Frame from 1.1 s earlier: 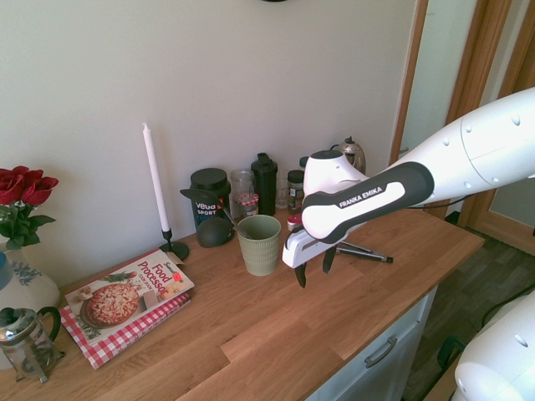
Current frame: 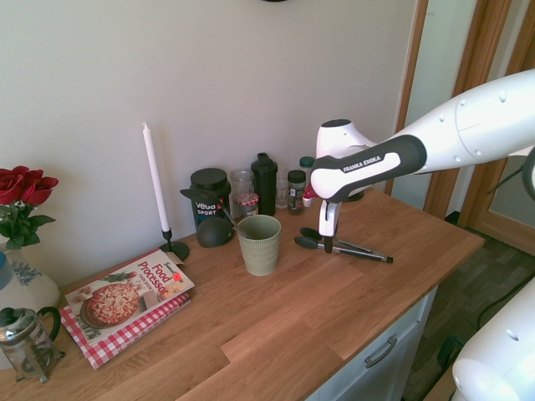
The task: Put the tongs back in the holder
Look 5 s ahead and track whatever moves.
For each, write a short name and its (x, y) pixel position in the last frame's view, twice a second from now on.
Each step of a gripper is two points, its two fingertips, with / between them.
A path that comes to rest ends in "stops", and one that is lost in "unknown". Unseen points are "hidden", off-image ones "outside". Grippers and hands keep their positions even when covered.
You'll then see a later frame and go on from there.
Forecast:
black and silver tongs: (339, 246) (339, 246) (339, 246) (338, 245) (338, 242) (336, 237) (321, 208) (290, 179) (263, 169) (259, 187) (255, 205)
robot gripper: (329, 253)/(334, 236) (326, 257)/(331, 240) (324, 255)/(329, 240) (322, 251)/(327, 239) (323, 246)/(327, 237) (324, 240)/(327, 232) (315, 202)/(319, 197) (287, 170)/(291, 165) (259, 162)/(263, 157) (256, 181)/(260, 177) (253, 201)/(258, 197)

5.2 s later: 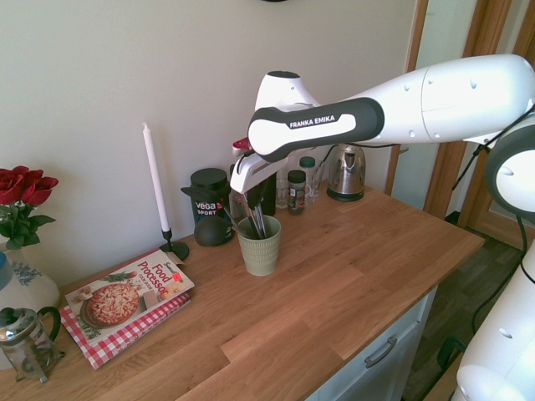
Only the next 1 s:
robot gripper: (252, 209)/(257, 205) (254, 202)/(271, 194) (257, 195)/(284, 185)

